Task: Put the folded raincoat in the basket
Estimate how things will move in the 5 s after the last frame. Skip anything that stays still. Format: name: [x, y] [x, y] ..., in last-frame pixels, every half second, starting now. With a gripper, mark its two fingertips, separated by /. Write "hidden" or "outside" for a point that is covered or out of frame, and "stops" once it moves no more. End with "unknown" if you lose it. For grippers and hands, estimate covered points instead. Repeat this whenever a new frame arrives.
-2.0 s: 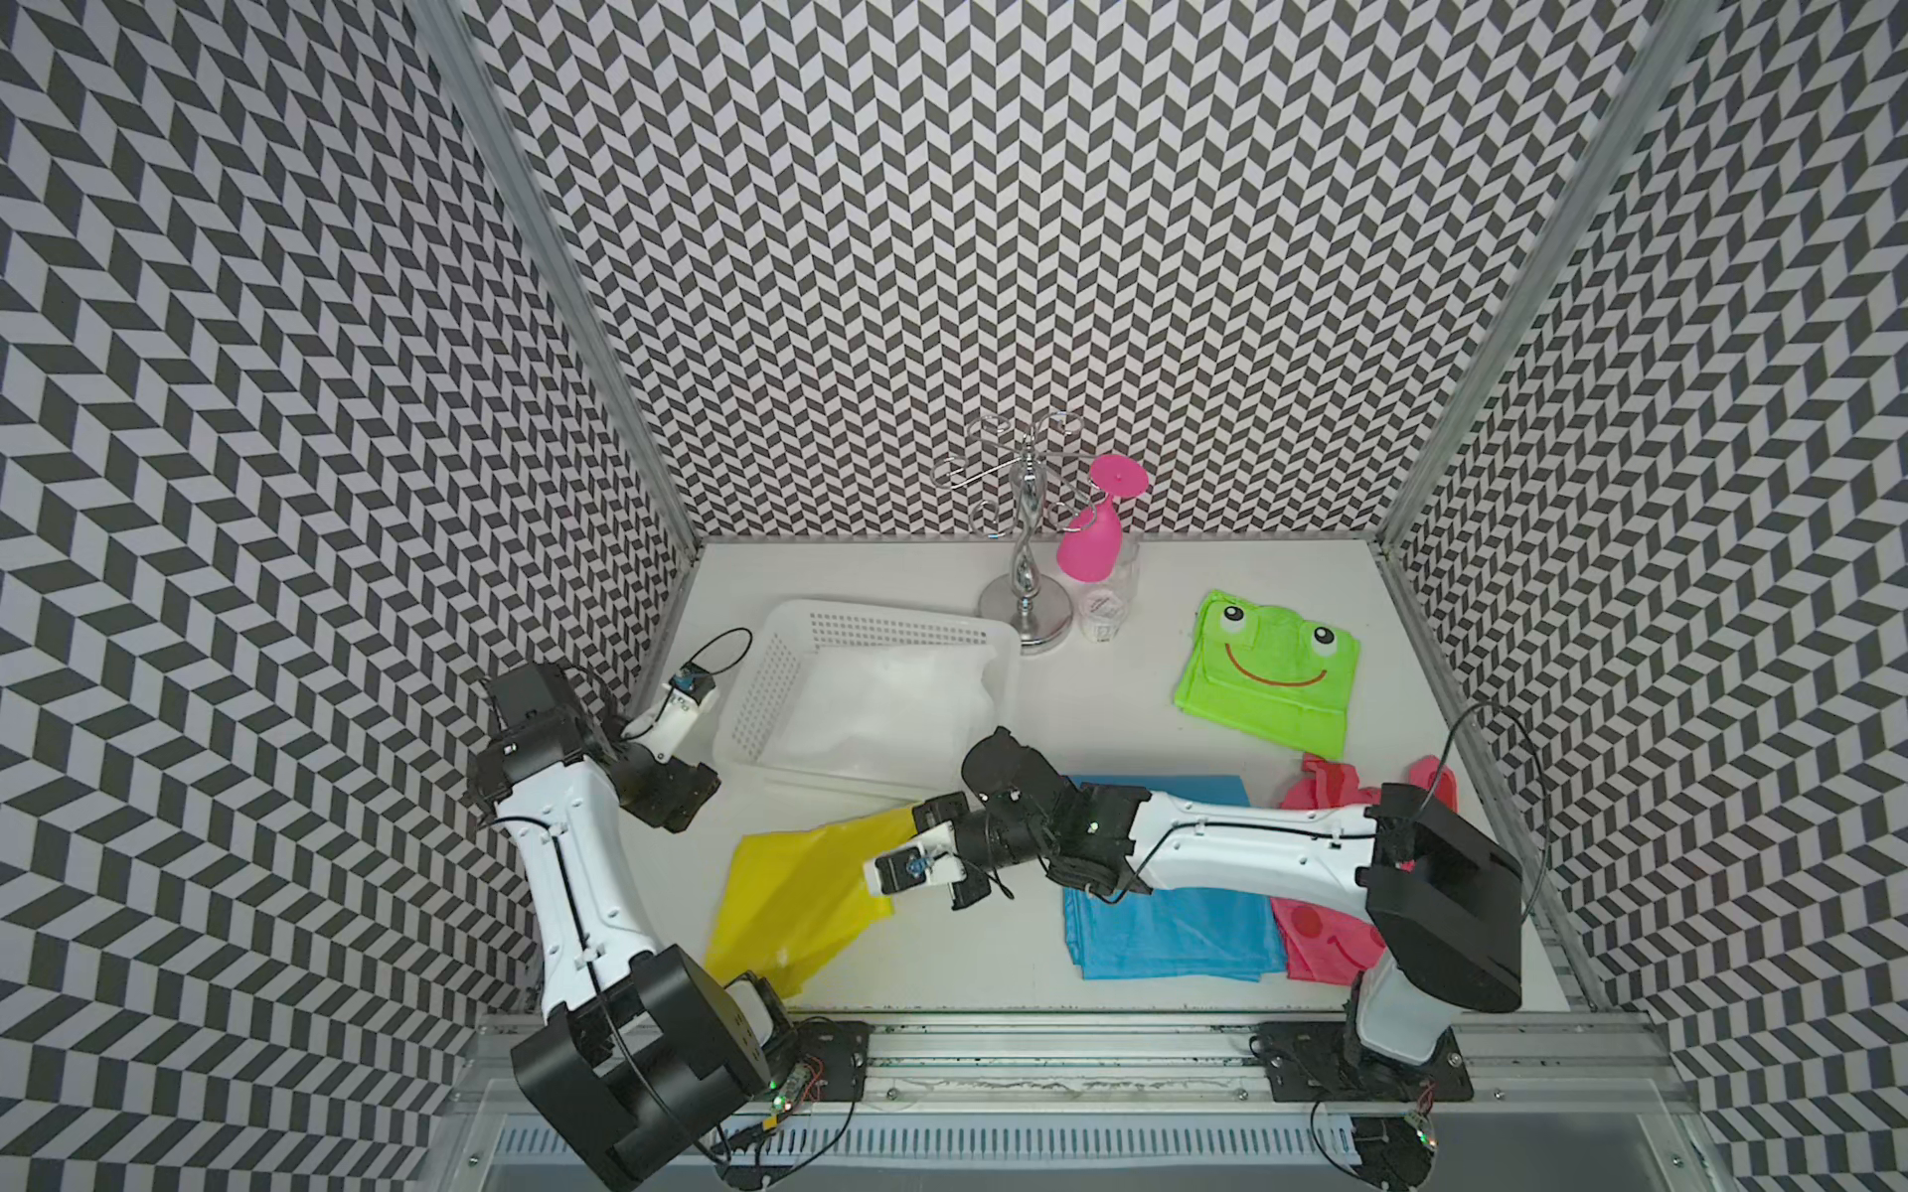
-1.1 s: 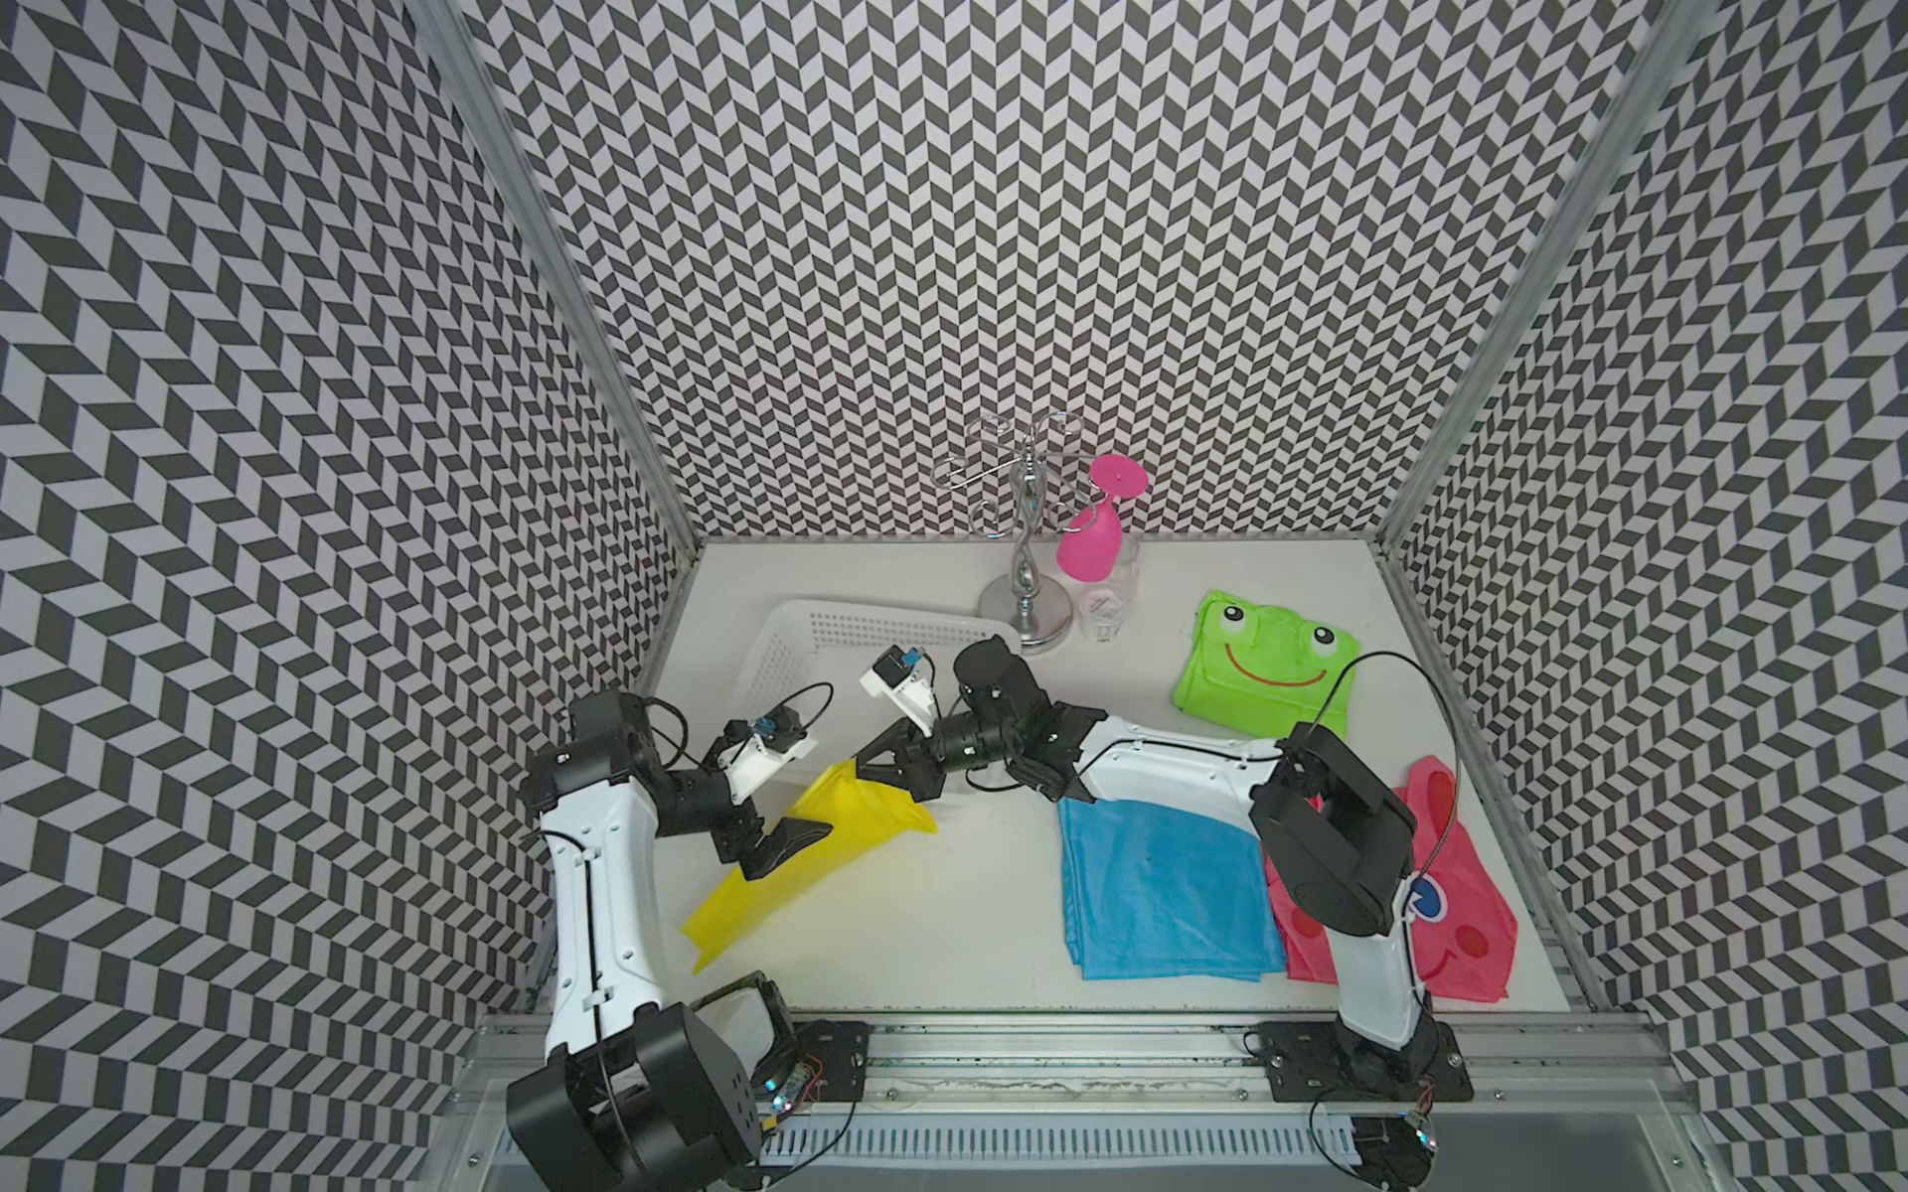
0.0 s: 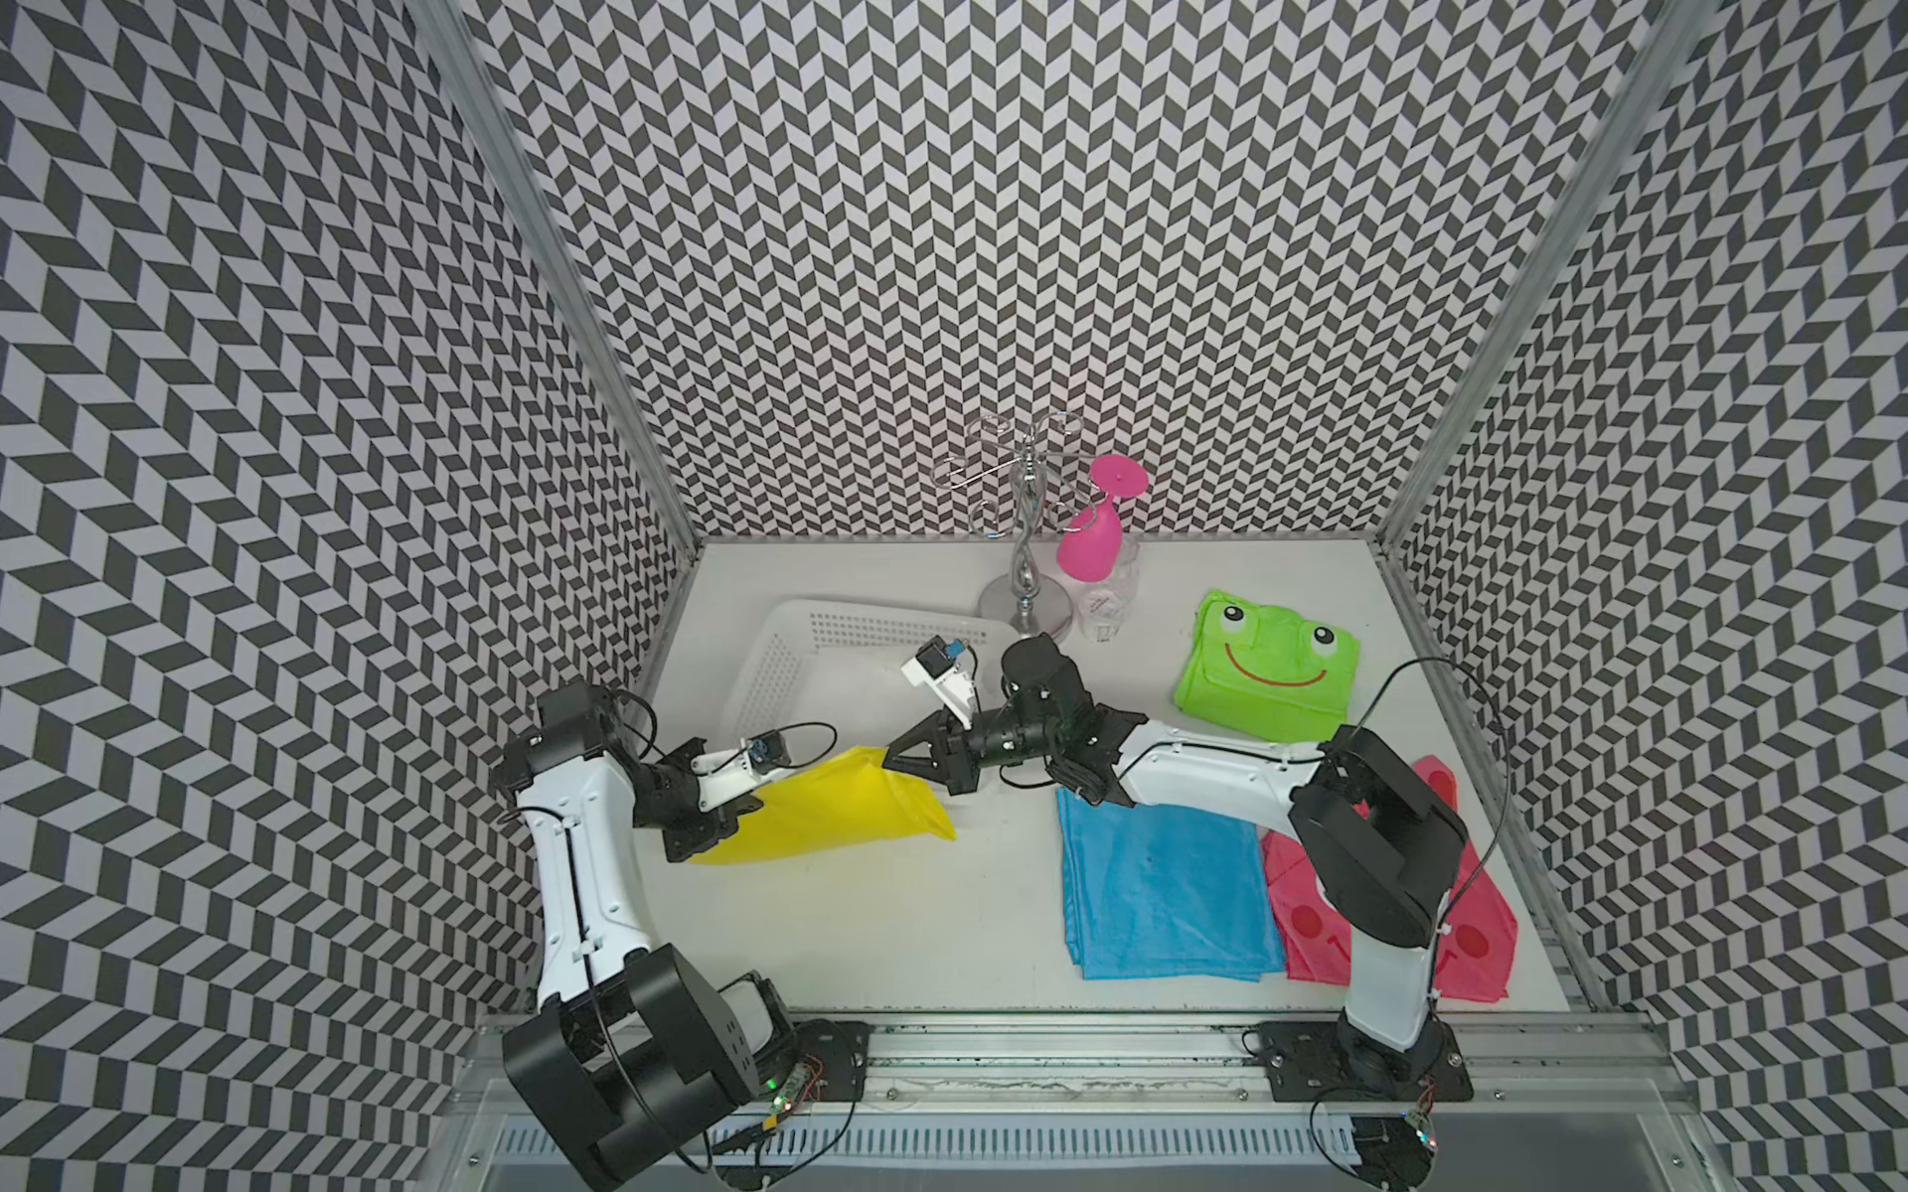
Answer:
yellow folded raincoat: [832, 808] [847, 778] [850, 775] [849, 774] [867, 721] [862, 678] [868, 644] [865, 614] [850, 597] [835, 634] [850, 689]
robot's left gripper: [758, 804]/[758, 806] [779, 739]/[779, 740] [786, 729]/[786, 731] [786, 724]/[787, 726] [754, 584]/[786, 652] [783, 633]/[817, 708] [817, 675]/[849, 749] [816, 644]/[859, 708] [791, 645]/[800, 652] [754, 659]/[756, 660] [766, 684]/[796, 723]
robot's right gripper: [881, 758]/[882, 758] [899, 786]/[905, 743] [893, 780]/[909, 741] [897, 767]/[898, 765] [914, 681]/[915, 681] [883, 630]/[883, 630] [873, 595]/[873, 595] [848, 573]/[849, 574] [840, 564]/[840, 565] [853, 616]/[854, 617] [907, 690]/[908, 691]

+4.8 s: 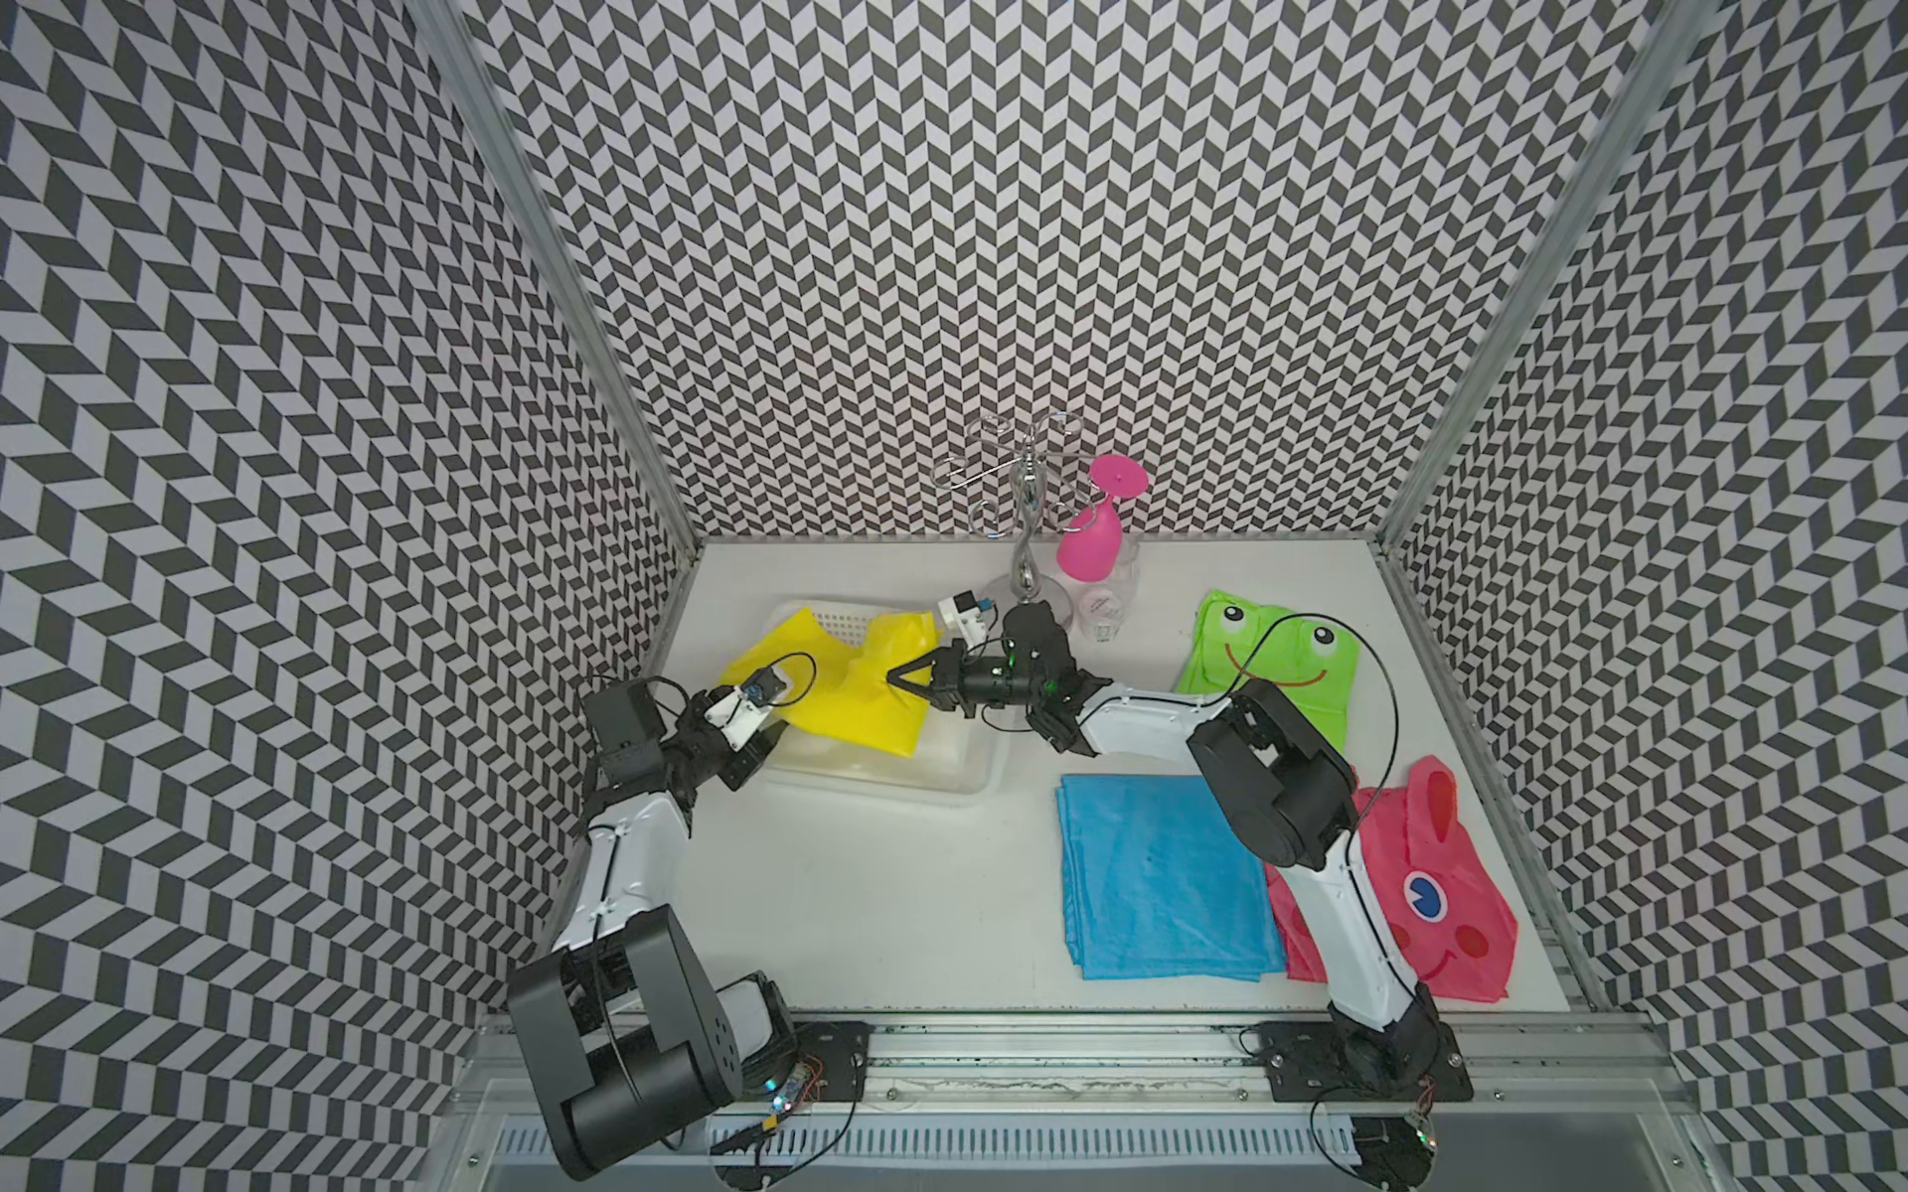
yellow folded raincoat: [841, 679] [868, 709] [887, 706] stops
robot's left gripper: [765, 692]/[789, 718] [773, 666]/[810, 730] [802, 651]/[840, 704] [840, 655]/[874, 702] [840, 665]/[878, 705] [822, 667]/[866, 702] [822, 659]/[869, 686] [868, 652]/[895, 666] [858, 671]/[888, 679] [849, 674]/[884, 684] [854, 615]/[893, 642]
robot's right gripper: [889, 676]/[890, 677] [922, 695]/[928, 701] [937, 686]/[942, 689] [955, 680]/[978, 687] [983, 649]/[1002, 649] [932, 681]/[942, 679] [951, 687]/[960, 686] [923, 628]/[931, 628] [944, 660]/[951, 660] [953, 665]/[964, 664] [981, 613]/[1013, 610]

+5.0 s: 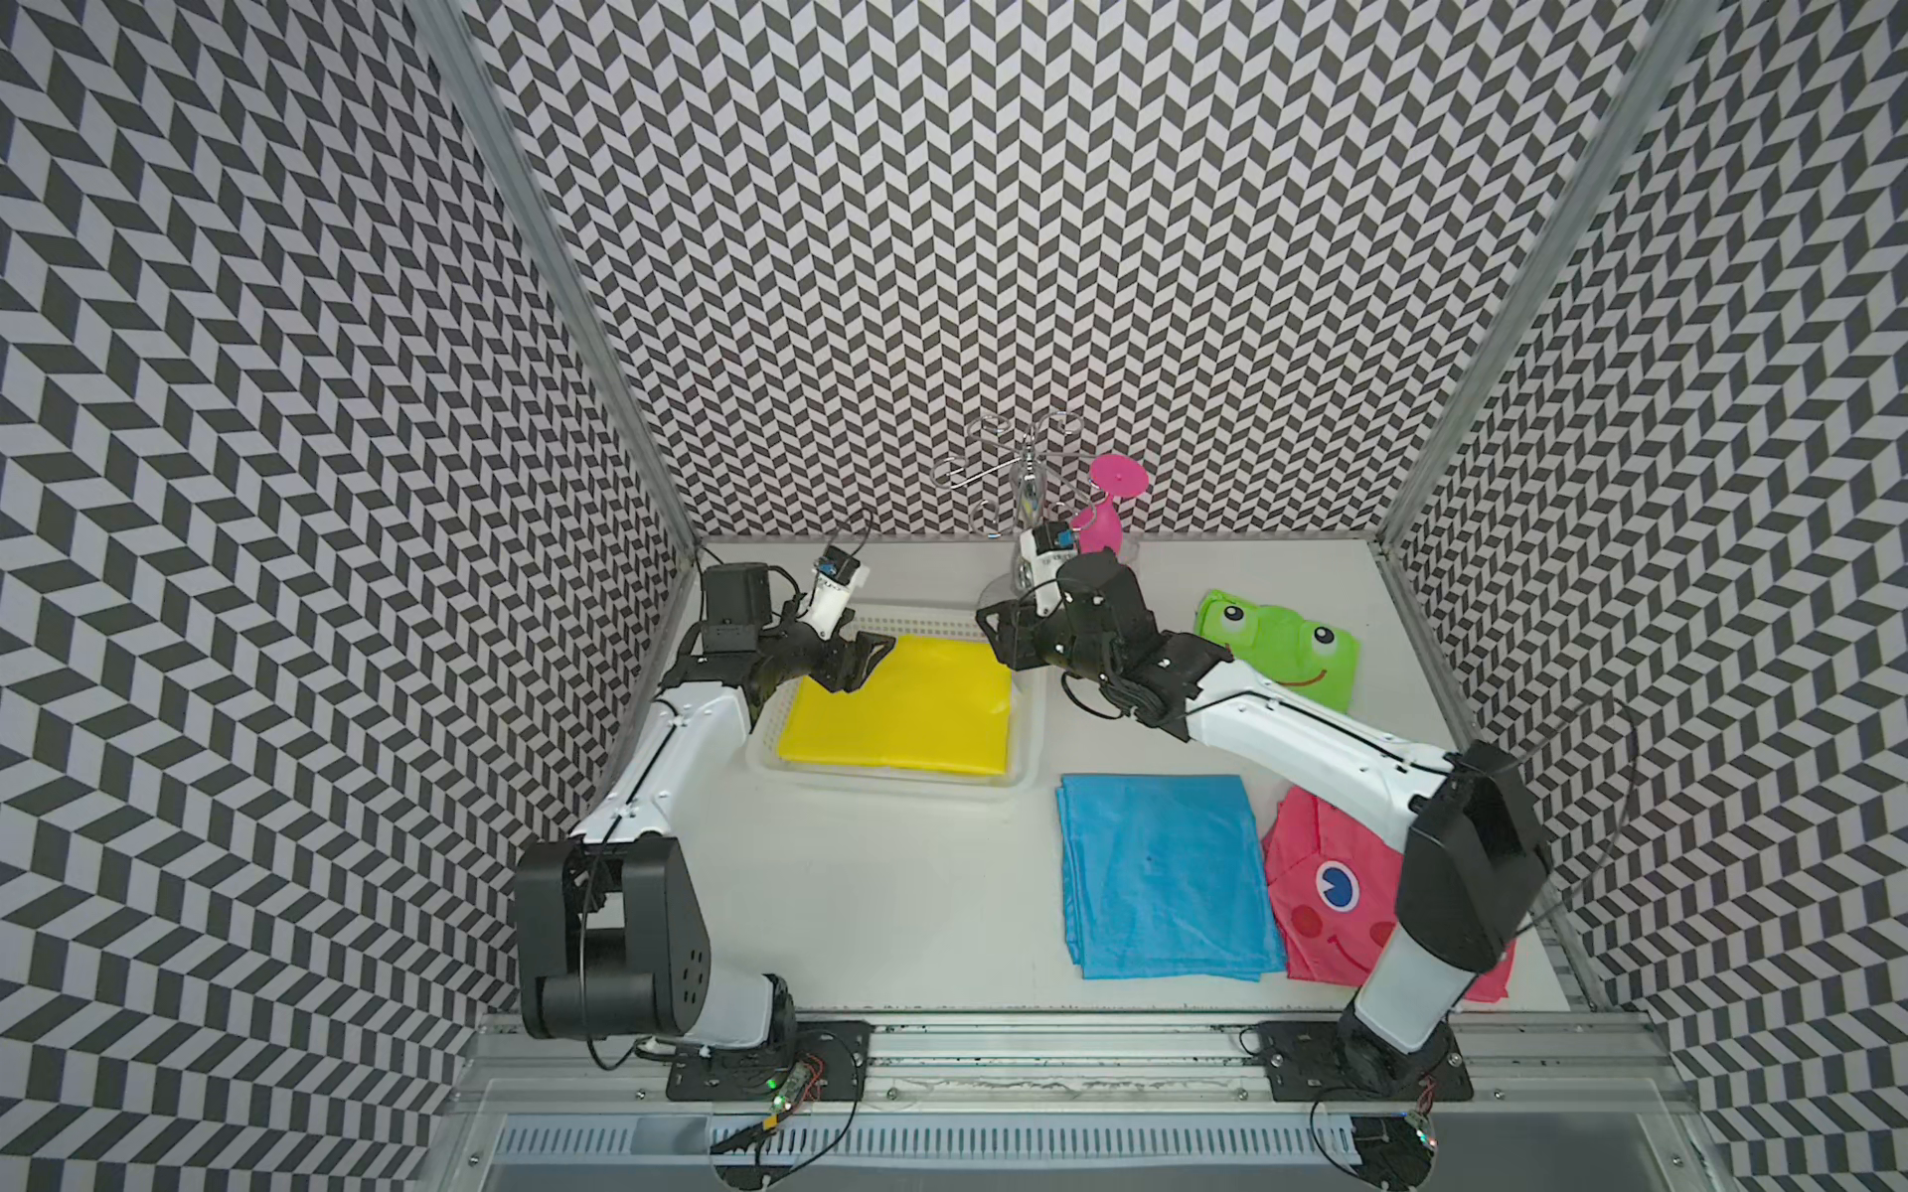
yellow folded raincoat: [900, 706] [898, 704] [888, 689] [876, 666] stops
blue folded raincoat: [1169, 876] [1169, 876] [1169, 876] [1133, 890] [1124, 894] [1118, 892] [1090, 881] [1071, 874] [1060, 892] [1075, 832] [1096, 791]
white plastic basket: [900, 700] [903, 698] [894, 681] [877, 660] stops
robot's left gripper: [854, 615]/[893, 642] [998, 737]/[1015, 793] [991, 738]/[1008, 788] [909, 704]/[939, 739] [1026, 755]/[1034, 820] [1046, 896]/[1022, 964] [995, 869]/[978, 911] [978, 848]/[960, 900] [975, 859]/[956, 919] [981, 785]/[975, 856] [1066, 817]/[1052, 906]
robot's right gripper: [981, 613]/[1013, 610] [1102, 750]/[1175, 742] [1190, 786]/[1256, 809] [1122, 778]/[1171, 791] [1160, 774]/[1218, 796] [1161, 839]/[1219, 870] [1131, 854]/[1179, 878] [1132, 873]/[1173, 890] [1137, 915]/[1139, 916] [1150, 849]/[1152, 851] [1150, 799]/[1152, 801]

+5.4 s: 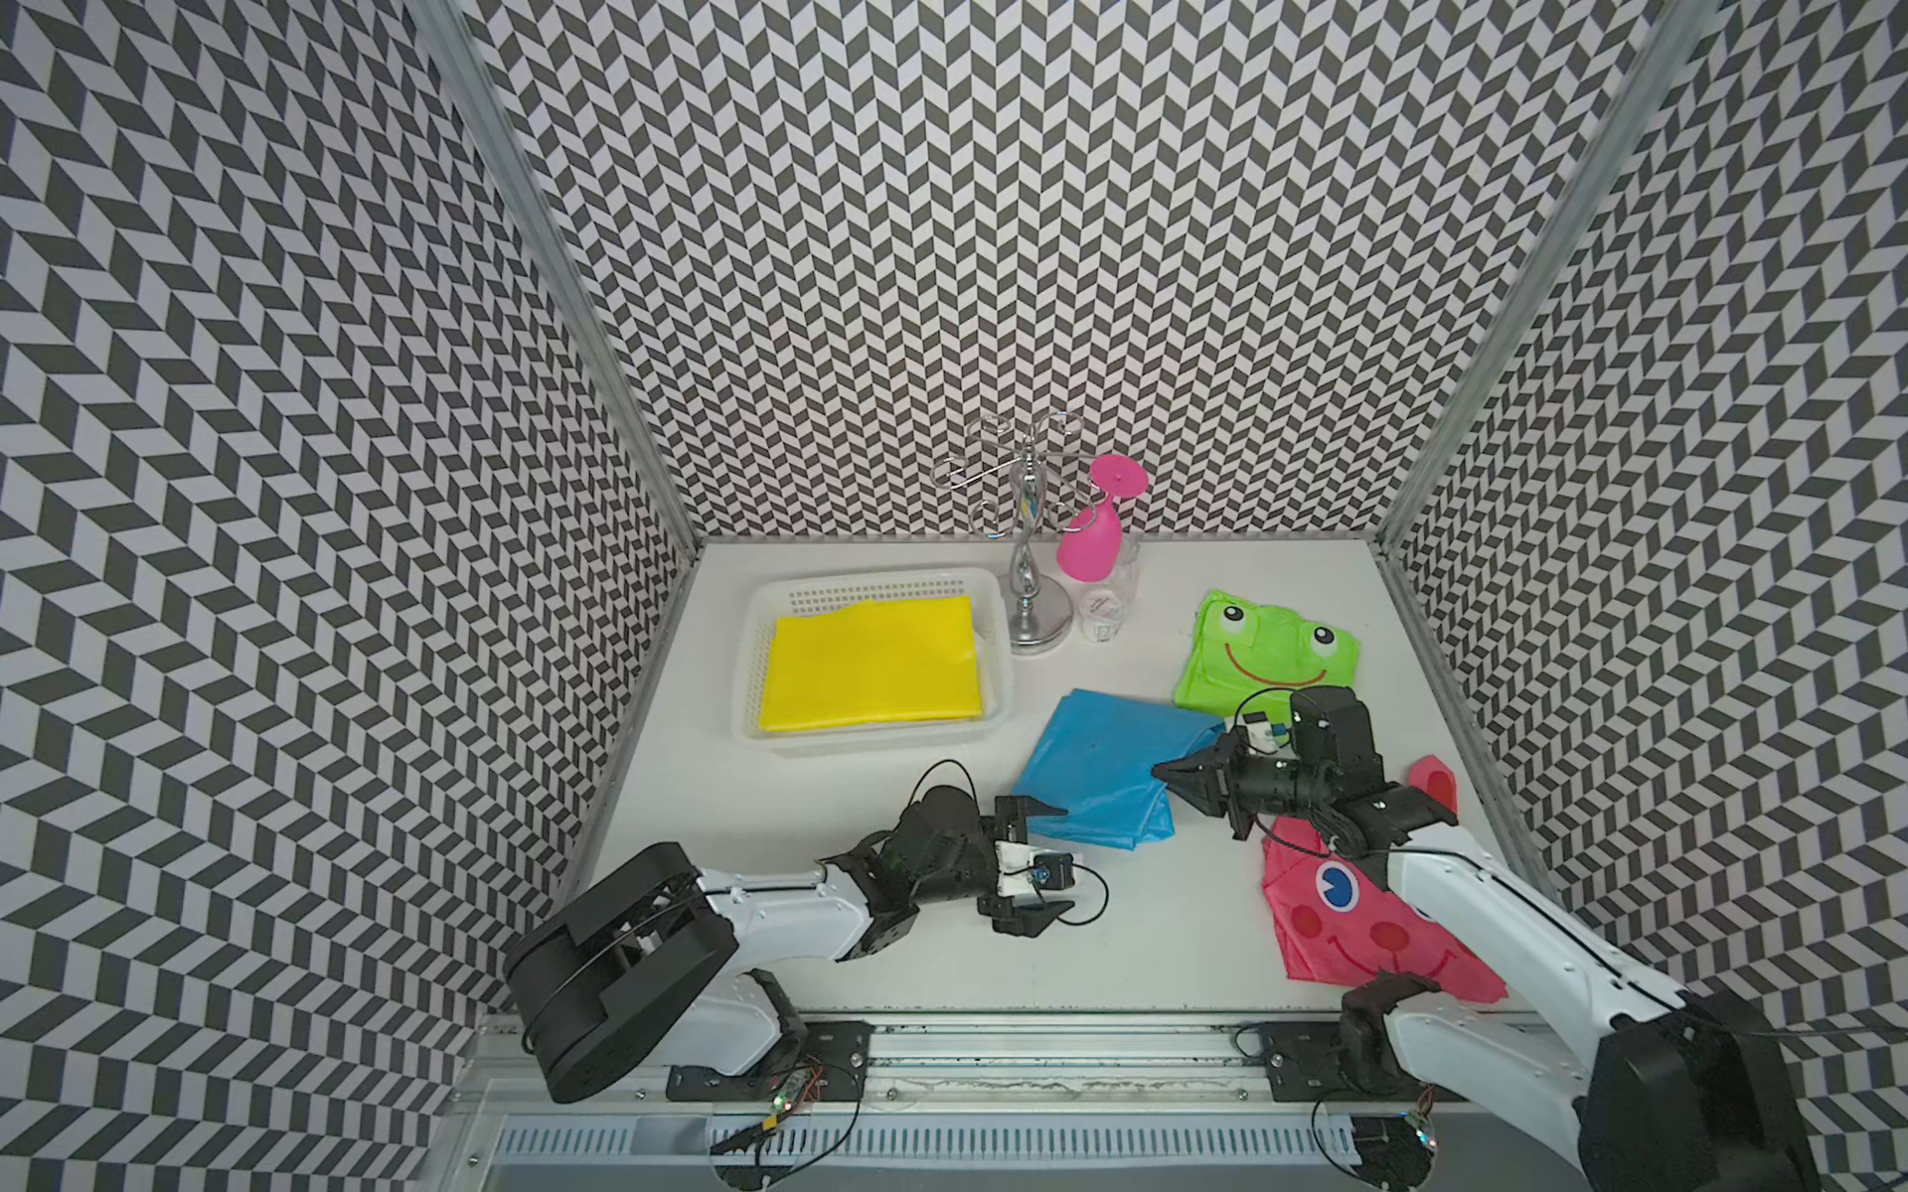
blue folded raincoat: [1112, 766] [1120, 761] [1123, 762] [1100, 751] [1051, 767] [1000, 787] [942, 763] [871, 717] [848, 697] [857, 675] [867, 653]
robot's left gripper: [1063, 810]/[1070, 898] [1073, 796]/[1079, 818] [1049, 722]/[1050, 726] [1033, 715]/[1034, 719] [980, 746]/[981, 750] [953, 761]/[953, 765] [882, 712]/[893, 752] [700, 621]/[767, 677] [719, 631]/[786, 674] [780, 636]/[835, 676] [775, 630]/[829, 660]
robot's right gripper: [1153, 772]/[1154, 775] [1155, 769]/[1156, 772] [1159, 716]/[1176, 756] [1120, 776]/[1155, 718] [1079, 840]/[1096, 741] [1027, 819]/[1041, 765] [994, 759]/[995, 756] [901, 692]/[902, 690] [909, 642]/[911, 641] [914, 636]/[915, 634] [914, 629]/[933, 612]

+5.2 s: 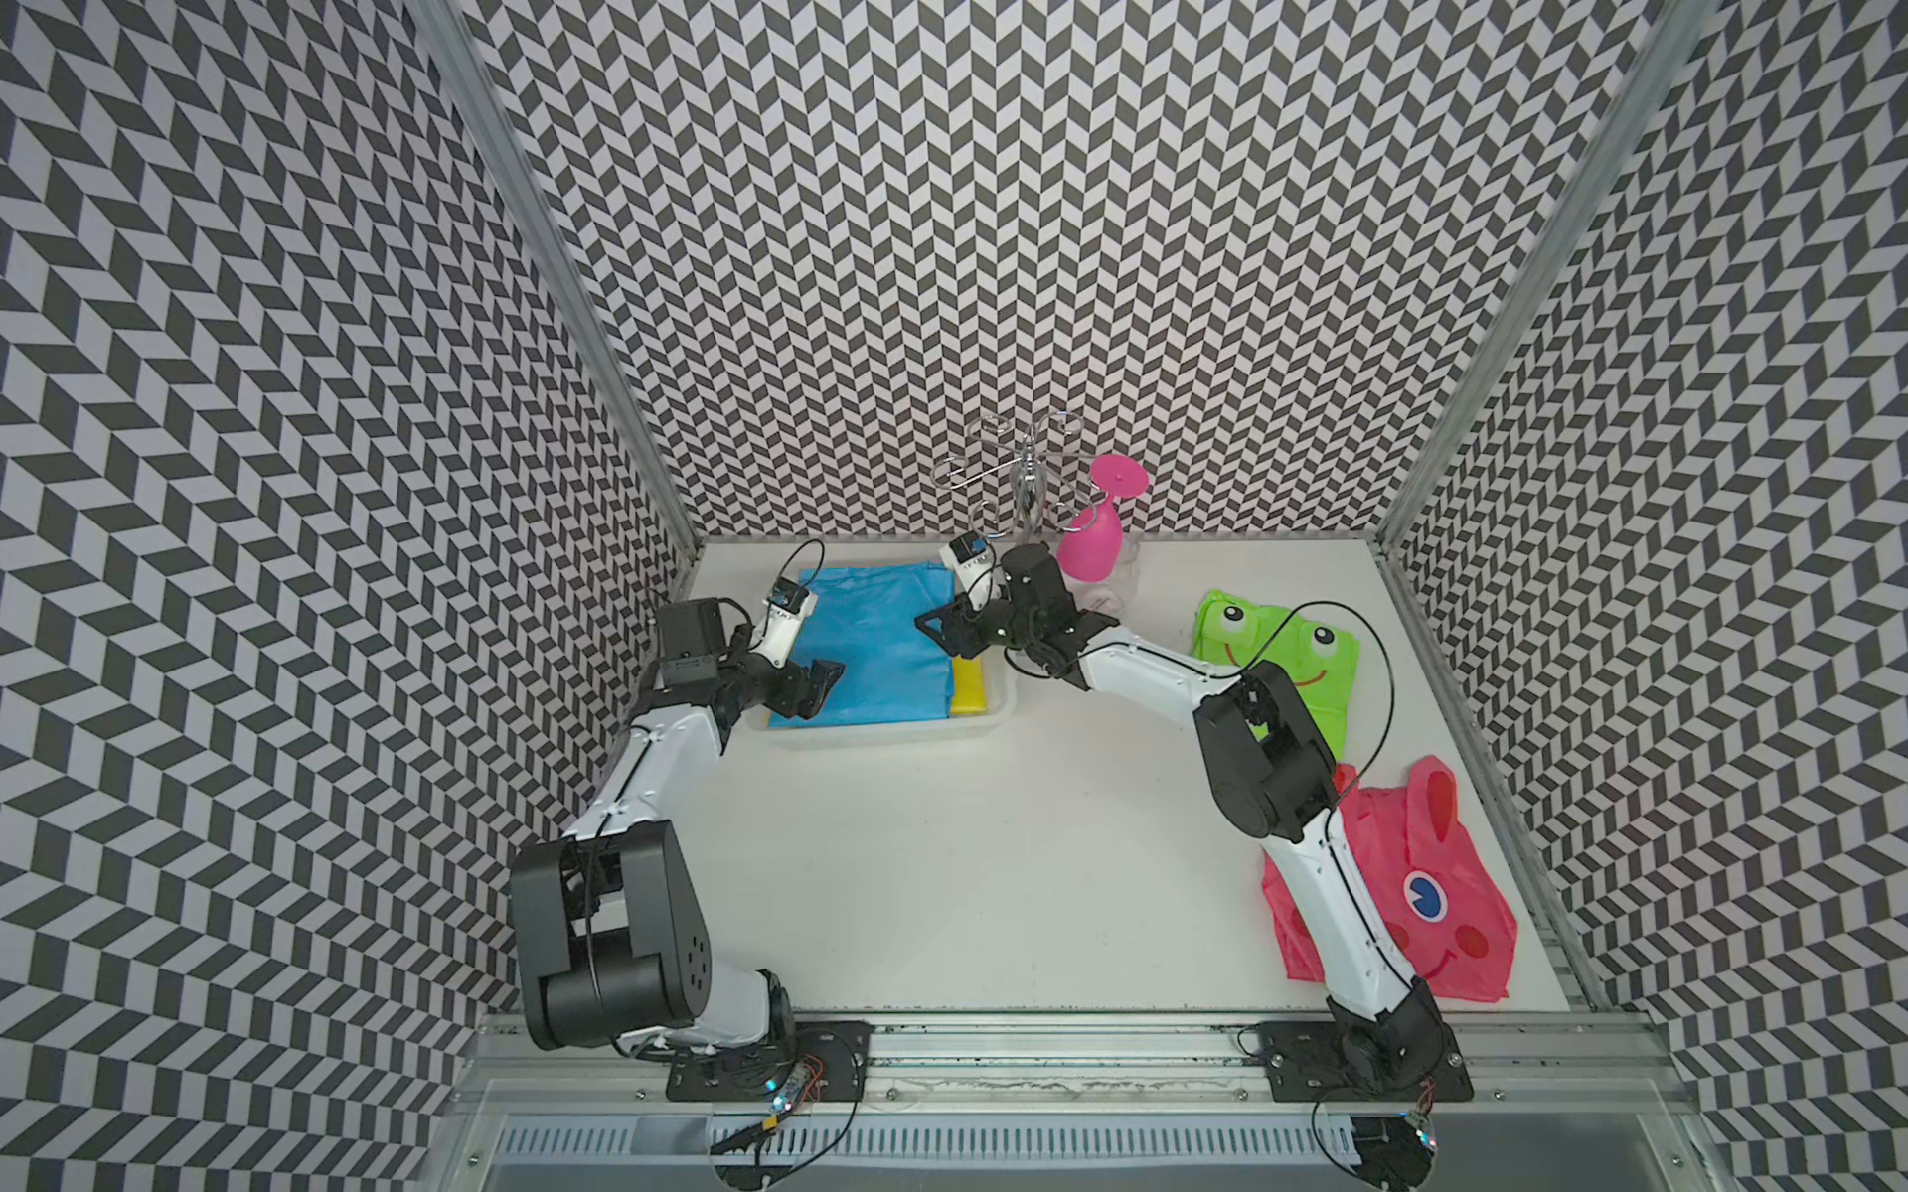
chrome glass rack: [1026, 554] [1027, 593] [1027, 622] [1024, 629] stops
pink wine glass: [1100, 521] [1108, 574] [1113, 610] stops
robot's left gripper: [791, 641]/[840, 667] [790, 629]/[845, 641] [782, 615]/[837, 613] [803, 642]/[853, 647] stops
robot's right gripper: [917, 619]/[939, 606] [933, 630]/[952, 623] [912, 681]/[937, 668] [909, 706]/[934, 678] [912, 684]/[939, 656] [910, 671]/[938, 647] [910, 677]/[936, 651] [911, 683]/[934, 656] [904, 685]/[928, 653] [892, 680]/[915, 644] [892, 691]/[913, 659]

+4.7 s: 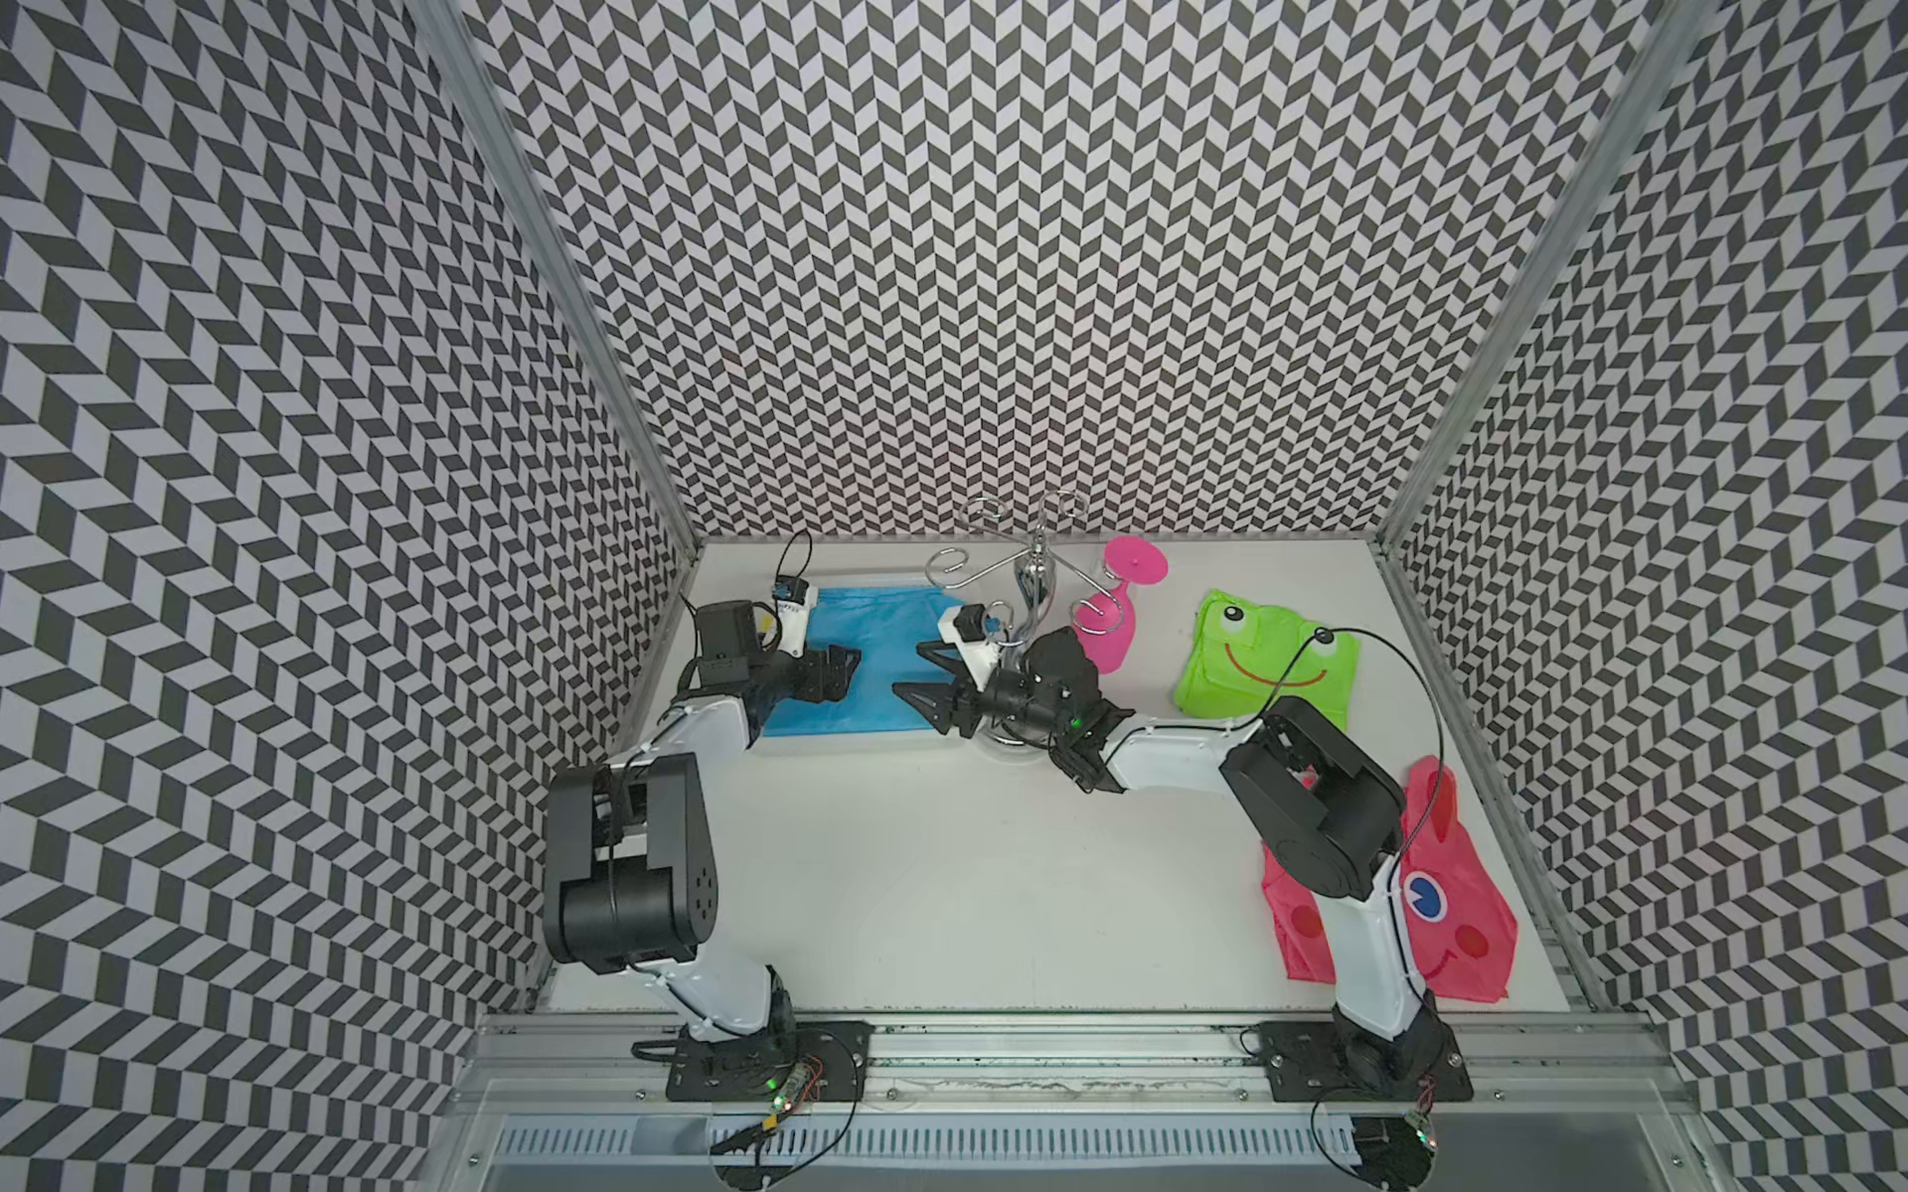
chrome glass rack: [1029, 641] [1024, 642] [1022, 644] [1022, 644] [1022, 644] [1022, 639] [1020, 613] [1018, 587] [1017, 566] stops
pink wine glass: [1115, 605] [1105, 604] [1103, 608] [1103, 608] [1103, 608] [1100, 601] [1086, 565] [1073, 529] [1061, 501] stops
robot's left gripper: [805, 645]/[857, 654] [804, 645]/[856, 654] [804, 646]/[856, 655] [796, 646]/[850, 656] [776, 643]/[835, 664] [764, 673]/[825, 694] [760, 675]/[821, 694] [758, 678]/[820, 697] [780, 671]/[838, 701] [861, 705]/[899, 758] [915, 723]/[940, 785]
robot's right gripper: [892, 687]/[915, 651] [892, 695]/[912, 668] [887, 722]/[903, 705] [899, 779]/[915, 766] [959, 829]/[979, 813] [979, 797]/[1012, 773] [995, 760]/[1030, 745] [1012, 686]/[1047, 684] [1015, 685]/[1051, 683] [1066, 684]/[1105, 683] [1163, 649]/[1224, 663]

